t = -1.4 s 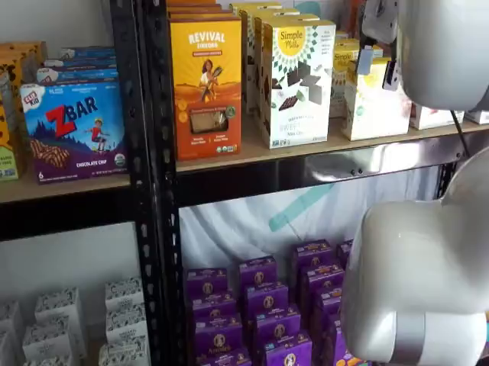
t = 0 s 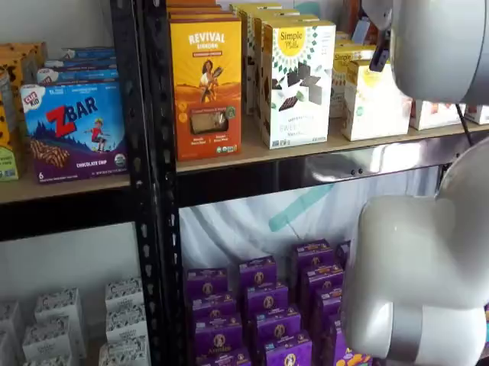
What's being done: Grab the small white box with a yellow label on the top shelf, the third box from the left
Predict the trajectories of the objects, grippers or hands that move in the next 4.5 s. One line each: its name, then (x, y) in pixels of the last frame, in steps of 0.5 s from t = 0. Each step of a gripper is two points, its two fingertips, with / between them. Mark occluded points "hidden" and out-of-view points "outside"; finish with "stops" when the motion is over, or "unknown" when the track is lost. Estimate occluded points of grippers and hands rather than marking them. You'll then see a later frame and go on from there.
small white and yellow box: (377, 98) (377, 98) (377, 98) (377, 98) (377, 98) (377, 98) (377, 98) (380, 97) (384, 95) (397, 97)
robot gripper: (357, 43)/(375, 71) (359, 51)/(380, 75) (360, 57)/(382, 80) (361, 61)/(382, 84) (363, 64)/(381, 88) (364, 66)/(379, 88) (366, 73)/(374, 88) (368, 71)/(375, 85) (369, 67)/(378, 82) (383, 67)/(391, 82)

